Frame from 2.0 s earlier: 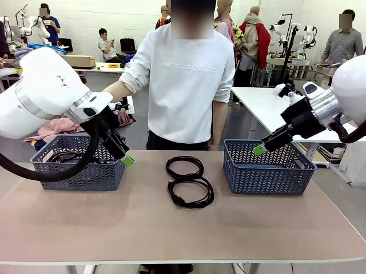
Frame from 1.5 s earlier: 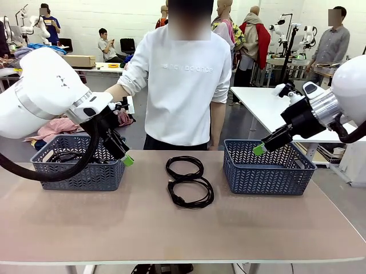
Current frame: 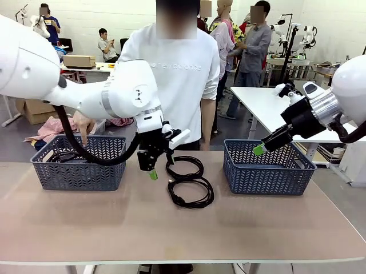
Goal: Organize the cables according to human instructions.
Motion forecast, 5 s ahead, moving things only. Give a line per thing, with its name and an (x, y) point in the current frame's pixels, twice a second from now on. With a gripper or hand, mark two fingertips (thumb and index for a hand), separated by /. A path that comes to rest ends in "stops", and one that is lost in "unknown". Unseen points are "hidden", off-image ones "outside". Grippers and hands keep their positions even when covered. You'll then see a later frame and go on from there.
large coiled black cable: (191, 192) (191, 192) (191, 192) (191, 192) (191, 192) (191, 192) (191, 192) (191, 191) (190, 190) (194, 187) (189, 167)
robot's left gripper: (155, 178)/(171, 165) (157, 179)/(174, 166) (158, 180)/(176, 167) (162, 189)/(182, 178) (162, 198)/(182, 188) (162, 200)/(182, 191) (164, 201)/(183, 192) (167, 202)/(178, 197) (171, 198)/(172, 197) (174, 196)/(176, 195) (166, 175)/(169, 173)

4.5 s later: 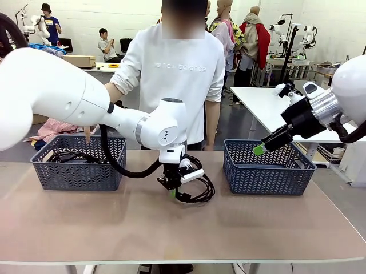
large coiled black cable: (194, 187) (189, 167) (156, 136) (122, 126) (103, 133) (97, 141) (95, 153) (93, 158) stops
hand on the left: (93, 130)/(88, 143) outside outside (139, 138)/(135, 142) (140, 145)/(138, 150) stops
robot's left gripper: (174, 196)/(176, 195) (166, 175)/(169, 173) (134, 148)/(136, 146) (106, 139)/(108, 138) (88, 146)/(89, 145) (86, 152)/(87, 150) (89, 156)/(92, 149) (87, 155)/(92, 141) (88, 153)/(93, 139) (89, 154)/(93, 140) (102, 151)/(105, 136)

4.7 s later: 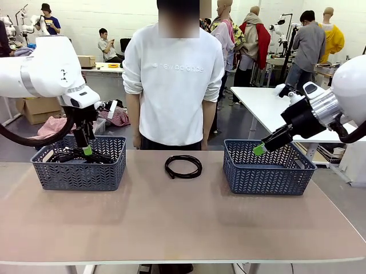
hand on the left: (138, 147)/(137, 151) (139, 147)/(138, 151) (139, 147)/(137, 152) (139, 147)/(136, 152) outside outside outside outside outside (93, 116)/(89, 127) (93, 116)/(89, 127)
robot's left gripper: (89, 154)/(94, 140) (113, 152)/(114, 137) (130, 166)/(129, 150) (134, 175)/(132, 159) (134, 174)/(132, 158) (134, 174)/(132, 158) (134, 174)/(132, 158) (134, 174)/(132, 158) (144, 173)/(149, 156) (156, 166)/(169, 153) (158, 160)/(170, 148)

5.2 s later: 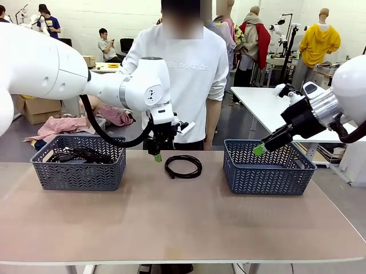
robot's left gripper: (159, 161)/(172, 149) (160, 163)/(173, 151) (163, 172)/(178, 162) (163, 172)/(179, 163) (163, 172)/(178, 163) (162, 171)/(176, 163) (162, 171)/(176, 163) (162, 172)/(176, 163) (161, 176)/(175, 167) (164, 176)/(173, 171) (168, 173)/(170, 172)

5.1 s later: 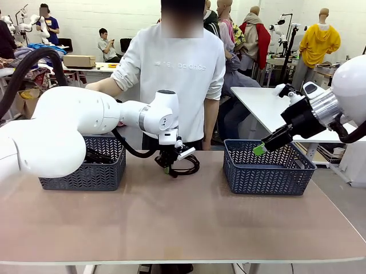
small coiled black cable: (184, 165) (185, 164) (180, 144) (156, 122) (128, 120) (108, 125) (101, 135) (100, 146) (97, 156) stops
hand on the left: outside outside (126, 120)/(121, 128) (141, 140)/(138, 144) (141, 140)/(140, 144) (141, 141)/(140, 145) (141, 142)/(140, 146) (141, 142)/(140, 146) (141, 142)/(140, 146) outside outside
robot's left gripper: (169, 172)/(169, 172) (168, 172)/(170, 170) (164, 153)/(166, 152) (140, 131)/(141, 130) (111, 131)/(113, 129) (91, 138)/(92, 136) (88, 148)/(89, 146) (87, 152)/(90, 145) (86, 149)/(92, 137) (137, 172)/(146, 158) (157, 178)/(167, 165)

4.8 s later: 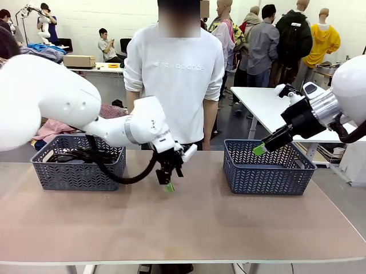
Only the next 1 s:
robot's left gripper: (170, 190)/(181, 177) (150, 175)/(160, 162) (152, 179)/(162, 166)

